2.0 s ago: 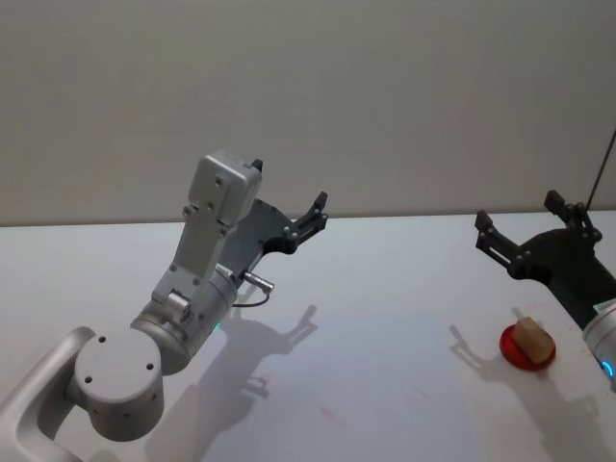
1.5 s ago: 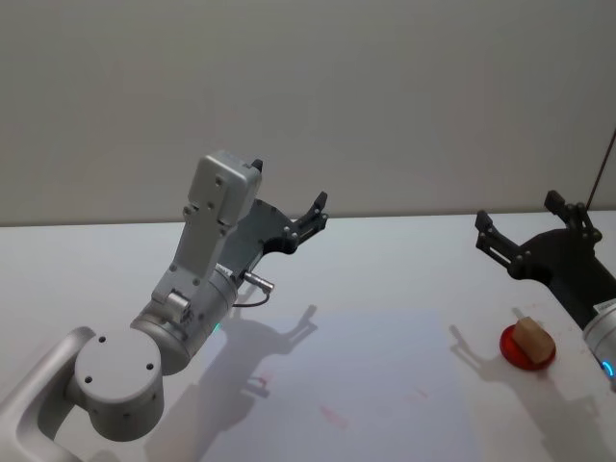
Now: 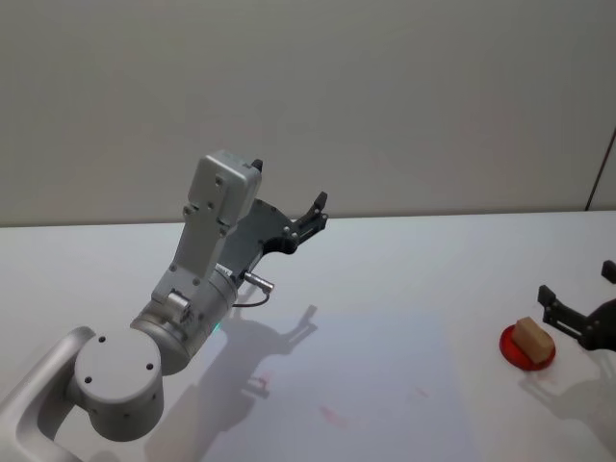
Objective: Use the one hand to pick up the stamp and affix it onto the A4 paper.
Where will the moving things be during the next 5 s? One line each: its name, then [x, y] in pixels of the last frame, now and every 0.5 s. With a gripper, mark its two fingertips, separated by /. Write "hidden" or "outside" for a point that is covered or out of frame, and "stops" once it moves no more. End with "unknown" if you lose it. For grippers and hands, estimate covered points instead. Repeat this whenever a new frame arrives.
robot's right gripper: [542, 296]/[603, 272] [544, 315]/[602, 291] [538, 330]/[594, 306] [529, 337]/[583, 314] [520, 339]/[573, 316] [511, 344]/[564, 322] [504, 347]/[556, 324] [497, 348]/[548, 325] [504, 343]/[535, 329] [515, 339]/[526, 334] [514, 339]/[526, 334]

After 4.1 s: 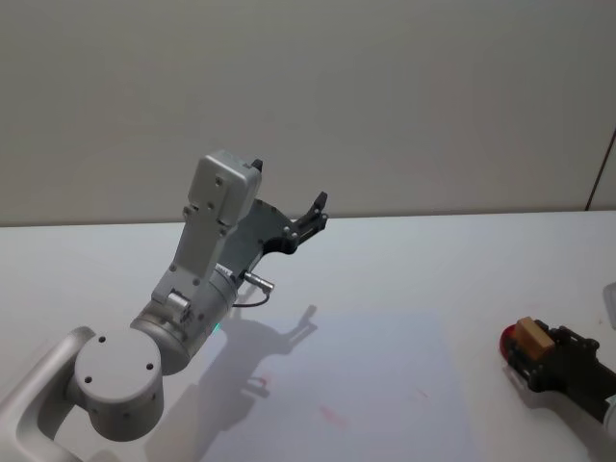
wooden stamp: [532, 341] [530, 341] [530, 342] [531, 343] [532, 342] [528, 321] [509, 305] [475, 316] [439, 337] [429, 349] [428, 357]
robot's right gripper: [506, 342]/[533, 330] [514, 340]/[526, 334] [514, 339]/[526, 334] [516, 343]/[528, 337] [518, 343]/[530, 338] [514, 319]/[526, 314] [497, 298]/[509, 293] [452, 315]/[464, 308] [424, 337]/[435, 329] [414, 350]/[425, 342] [413, 358]/[424, 350]

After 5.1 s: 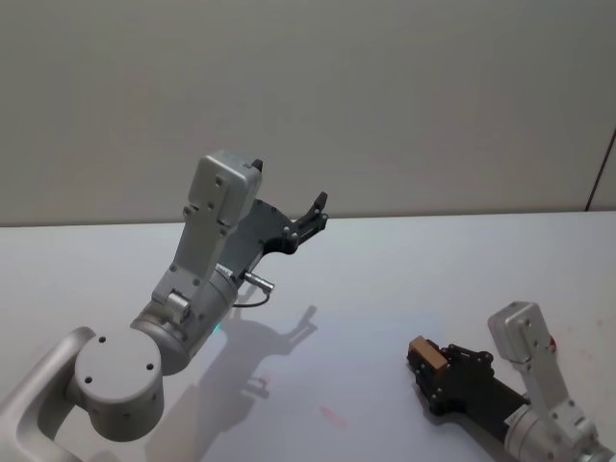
wooden stamp: [427, 358] [430, 359] [430, 335] [439, 304] [466, 293] [521, 304] [550, 308] [563, 313] [551, 321] [546, 331] [543, 340]
robot's right gripper: [413, 359]/[424, 351] [416, 361]/[427, 354] [415, 335]/[426, 328] [422, 304]/[433, 297] [449, 291]/[462, 285] [505, 302]/[519, 296] [549, 310]/[563, 305] [546, 309]/[560, 304] [536, 318]/[549, 312] [531, 328]/[544, 322] [528, 338]/[541, 333]

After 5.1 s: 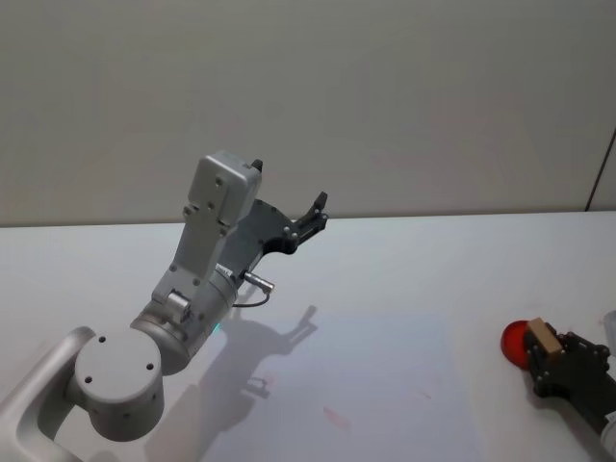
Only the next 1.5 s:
robot's right gripper: [528, 339]/[541, 333] [515, 342]/[545, 330] [500, 335]/[555, 314] [500, 318]/[558, 298]

